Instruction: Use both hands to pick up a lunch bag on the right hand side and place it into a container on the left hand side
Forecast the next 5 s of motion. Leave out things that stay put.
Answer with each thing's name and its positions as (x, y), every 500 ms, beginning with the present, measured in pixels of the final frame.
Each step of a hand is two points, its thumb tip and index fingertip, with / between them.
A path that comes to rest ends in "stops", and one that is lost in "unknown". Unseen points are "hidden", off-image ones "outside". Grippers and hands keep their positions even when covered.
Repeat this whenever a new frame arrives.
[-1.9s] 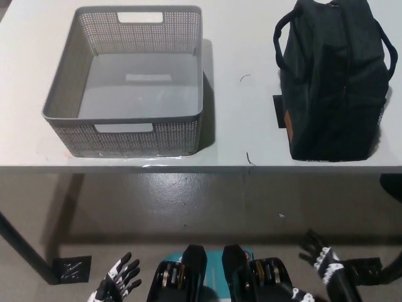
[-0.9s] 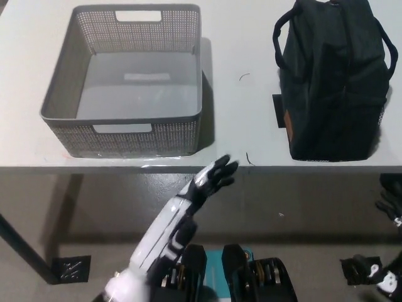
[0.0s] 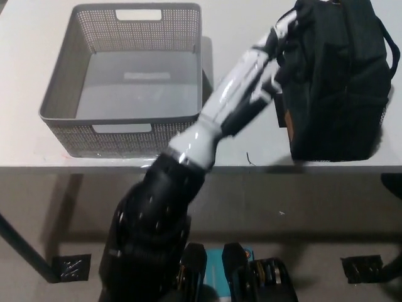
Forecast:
black lunch bag: (335, 78) (335, 78) (335, 78) (335, 78) (335, 78) (335, 78) (335, 78) (337, 74) (338, 69) (281, 65) (277, 63)
left robot hand: (293, 65)/(310, 3) (295, 0)/(286, 0) (276, 0)/(264, 0) (261, 0)/(248, 0) (272, 11)/(258, 27) (293, 25)/(281, 40) (290, 45)/(278, 61) (277, 54)/(263, 72) (272, 60)/(258, 79) (251, 65)/(244, 82) (244, 61)/(240, 80)
right robot hand: outside (392, 86)/(401, 63) (389, 75)/(401, 50) (391, 63)/(401, 39) (389, 58)/(401, 36) (383, 59)/(401, 33) (360, 65)/(399, 26) (351, 70)/(391, 39) (355, 64)/(391, 48) (290, 64)/(325, 45) (274, 62)/(310, 41)

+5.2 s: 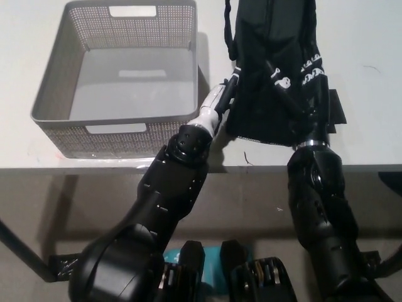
black lunch bag: (275, 63) (301, 35) (345, 9) (317, 1) hidden (69, 3) (77, 13) (94, 19) (103, 31) (105, 52) (111, 56)
left robot hand: (242, 59)/(238, 79) (272, 23)/(267, 42) (318, 0)/(311, 13) outside outside (1, 0)/(13, 3) (9, 2)/(19, 12) (30, 2)/(39, 15) outside outside outside
right robot hand: (268, 62)/(304, 39) (291, 25)/(342, 3) (339, 0)/(384, 0) outside outside (5, 0)/(60, 0) (12, 16)/(63, 0) (35, 13)/(89, 0) (112, 7)/(154, 0) (220, 11)/(238, 0) (241, 20)/(273, 0)

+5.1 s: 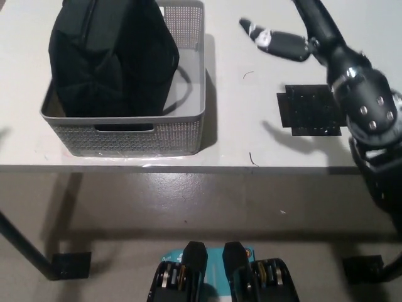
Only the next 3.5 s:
left robot hand: outside outside (30, 253)/(68, 161) (83, 278)/(118, 209) (110, 282)/(132, 241) (110, 278)/(126, 243) (100, 274)/(117, 237) (100, 272)/(117, 235)
right robot hand: (241, 21)/(276, 0) (252, 135)/(294, 41) (311, 242)/(356, 149) (295, 264)/(334, 205) (278, 274)/(308, 229) (275, 274)/(304, 226) (274, 270)/(302, 222) (274, 269)/(303, 221)

